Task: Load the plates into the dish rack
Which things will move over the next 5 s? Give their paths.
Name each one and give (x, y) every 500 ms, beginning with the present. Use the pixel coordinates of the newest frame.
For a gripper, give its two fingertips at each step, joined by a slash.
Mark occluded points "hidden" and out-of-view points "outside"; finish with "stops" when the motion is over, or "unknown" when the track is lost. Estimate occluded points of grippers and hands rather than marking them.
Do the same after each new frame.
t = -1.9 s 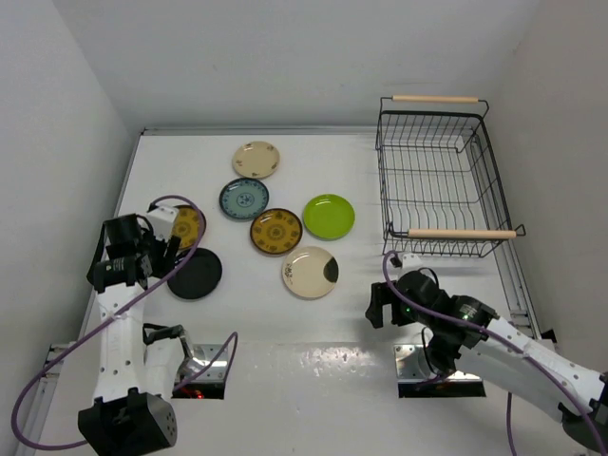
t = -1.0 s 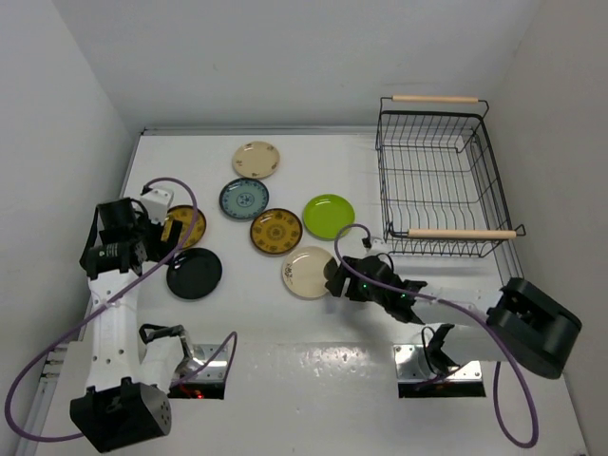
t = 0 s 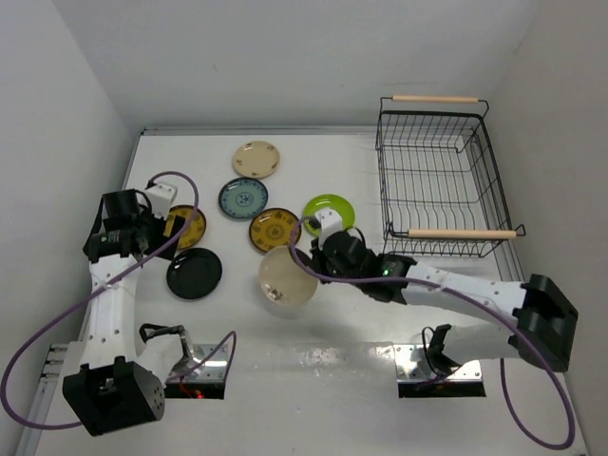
cream plate with dark patch: (288, 276) (383, 163) (439, 161) hidden hidden hidden hidden (476, 208) hidden (476, 208) (476, 208)
black plate: (194, 274) (194, 274) (194, 274) (194, 274) (194, 274) (194, 274) (194, 274) (194, 274) (195, 274) (203, 275) (237, 212)
robot's left gripper: (134, 234)/(170, 245) (134, 184)/(168, 196) (176, 170)/(204, 185) (178, 175)/(205, 190) (178, 178)/(205, 192) (177, 181)/(204, 195) (175, 191)/(202, 204) (152, 230)/(180, 239) (166, 262)/(189, 267) (183, 268)/(183, 268) (212, 199)/(212, 199)
robot's right gripper: (312, 261)/(312, 261) (407, 105)/(407, 105) (469, 163)/(469, 163) (499, 181)/(499, 181) (501, 190)/(501, 190) (498, 187)/(498, 187) (488, 200)/(489, 200) (472, 184)/(504, 177) (433, 164)/(469, 154) (406, 174)/(441, 162) (318, 207)/(342, 187)

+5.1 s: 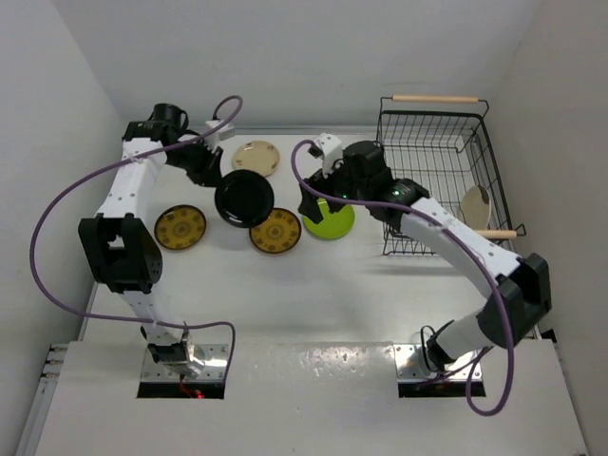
black plate: (244, 199) (267, 201) (324, 138) hidden (465, 204) (465, 207) (459, 210) (442, 219) (436, 219) stops
yellow patterned plate: (180, 227) (180, 227) (180, 227) (180, 227) (180, 227) (180, 227) (179, 227) (180, 228) (189, 237) stops
robot's left gripper: (224, 185)/(224, 185) (248, 184)/(248, 184) (204, 146)/(230, 163) (157, 184)/(188, 192) (139, 206)/(171, 211) (140, 210)/(172, 215) (137, 223)/(168, 227) (146, 239)/(172, 239) (169, 236)/(169, 236) (168, 238)/(169, 238) (160, 240)/(167, 240)
robot's right gripper: (301, 206)/(324, 187) (286, 197)/(286, 197) (347, 137)/(348, 137) (479, 157)/(480, 157) (474, 192)/(475, 192) (473, 203)/(473, 203) (460, 205)/(481, 201) (442, 172)/(473, 163) (435, 172)/(469, 162) (412, 212)/(440, 202) (416, 222)/(444, 215)

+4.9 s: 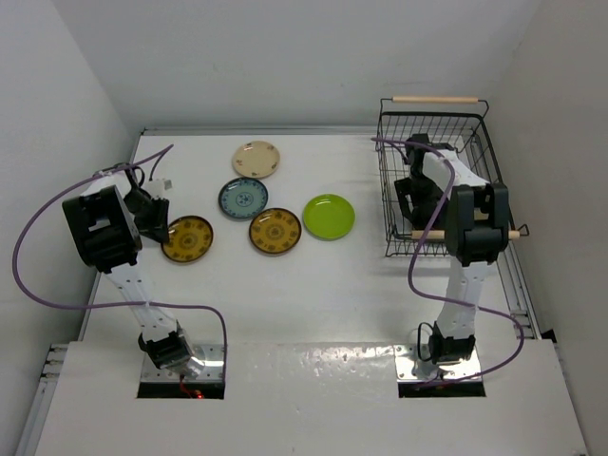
black plate: (436, 219) (440, 219) (445, 219) (446, 219) (447, 219) (447, 219) (447, 215) (449, 206) (470, 209) stops
robot's right gripper: (415, 220)/(444, 214) (423, 221)/(440, 216) (427, 210)/(439, 207) (436, 223)/(465, 218) (432, 243)/(459, 233) (435, 237)/(456, 228) (439, 220)/(449, 215) (454, 210)/(458, 209) (483, 209)/(484, 209) (483, 210)/(485, 210) (478, 215)/(492, 212)

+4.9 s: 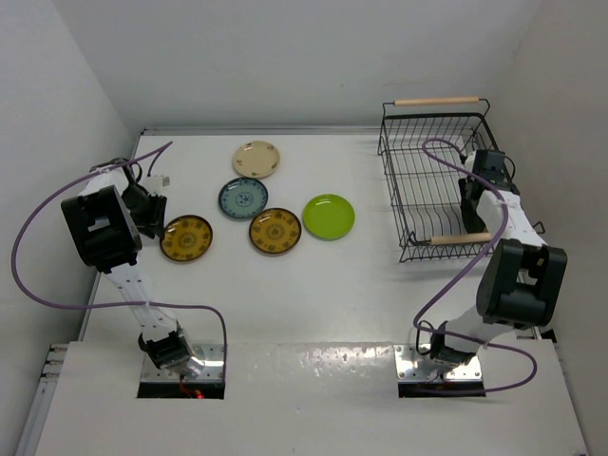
yellow patterned plate: (186, 238) (186, 238) (186, 238) (189, 244) (190, 232) (220, 205) (246, 190) (280, 162) (426, 115) (456, 170) (466, 203)
robot's left gripper: (155, 237)/(163, 237) (154, 237)/(163, 237) (153, 238)/(164, 238) (167, 243)/(168, 243) (170, 230)/(170, 230) (192, 188)/(192, 188) (228, 174)/(228, 174) (207, 158)/(229, 171) (175, 159)/(204, 168) (178, 173)/(205, 181) (177, 174)/(204, 182)
robot's right gripper: (478, 214)/(490, 212) (487, 214)/(500, 212) (477, 201)/(513, 202) (438, 175)/(476, 170) (390, 192)/(424, 179) (291, 206)/(316, 186) (266, 190)/(275, 186) (293, 171)/(293, 171) (465, 123)/(465, 123) (480, 181)/(480, 181) (479, 206)/(479, 206)

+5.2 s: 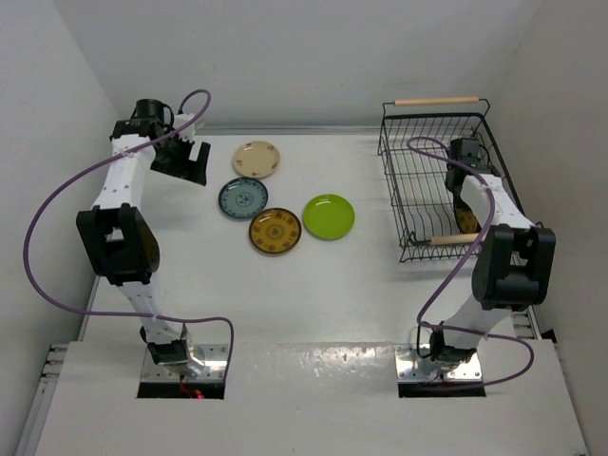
lime green plate: (329, 217) (329, 217) (329, 217) (329, 217) (329, 217) (329, 217) (329, 217) (327, 216) (321, 212) (320, 192) (369, 153)
robot's left gripper: (177, 174)/(204, 182) (176, 174)/(204, 183) (176, 175)/(204, 183) (174, 175)/(202, 184) (175, 183)/(203, 191) (174, 188)/(202, 195) (174, 195)/(202, 202) stops
robot's right gripper: (480, 209)/(480, 209) (471, 213)/(486, 209) (442, 186)/(454, 183) (403, 208)/(403, 208) (399, 200)/(405, 200) (331, 172)/(332, 172) (322, 206)/(346, 218) (330, 222)/(346, 239) (340, 226)/(340, 226) (345, 193)/(345, 193) (377, 126)/(377, 126)

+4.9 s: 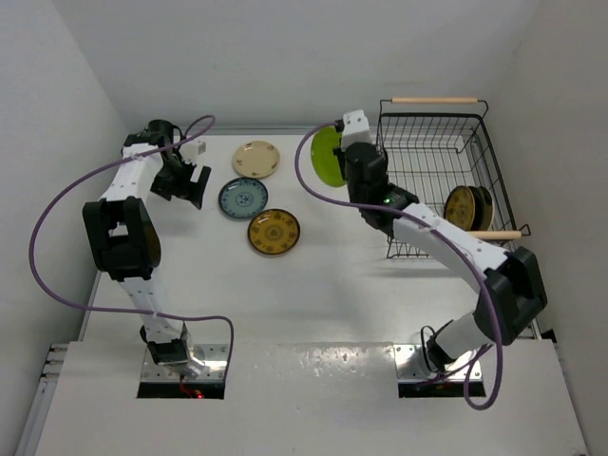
yellow patterned plate: (274, 232) (274, 232) (274, 232) (274, 232) (274, 232) (274, 232) (274, 232) (282, 241) stops
lime green plate: (330, 156) (467, 146) hidden (450, 205) (450, 210) stops
blue patterned plate: (243, 199) (243, 199) (243, 199) (243, 199) (243, 199) (243, 199) (243, 199) (244, 203) (269, 179) (289, 172) hidden
robot's left gripper: (172, 199)/(200, 206) (169, 196)/(198, 204) (170, 199)/(198, 207) (170, 199)/(198, 207) (180, 204)/(206, 211) (198, 206)/(221, 209) (215, 201)/(225, 201) (226, 203)/(226, 203) (239, 144)/(239, 144) (251, 156)/(257, 163) (193, 147)/(223, 159)
robot's right gripper: (357, 148)/(357, 148) (484, 137)/(484, 137) (467, 181)/(467, 181) (467, 190)/(467, 190) (455, 200)/(462, 197) (439, 176)/(472, 166) (435, 164)/(471, 156) (419, 166)/(455, 156) (313, 184)/(339, 170) (291, 174)/(292, 174) (426, 135)/(427, 134)

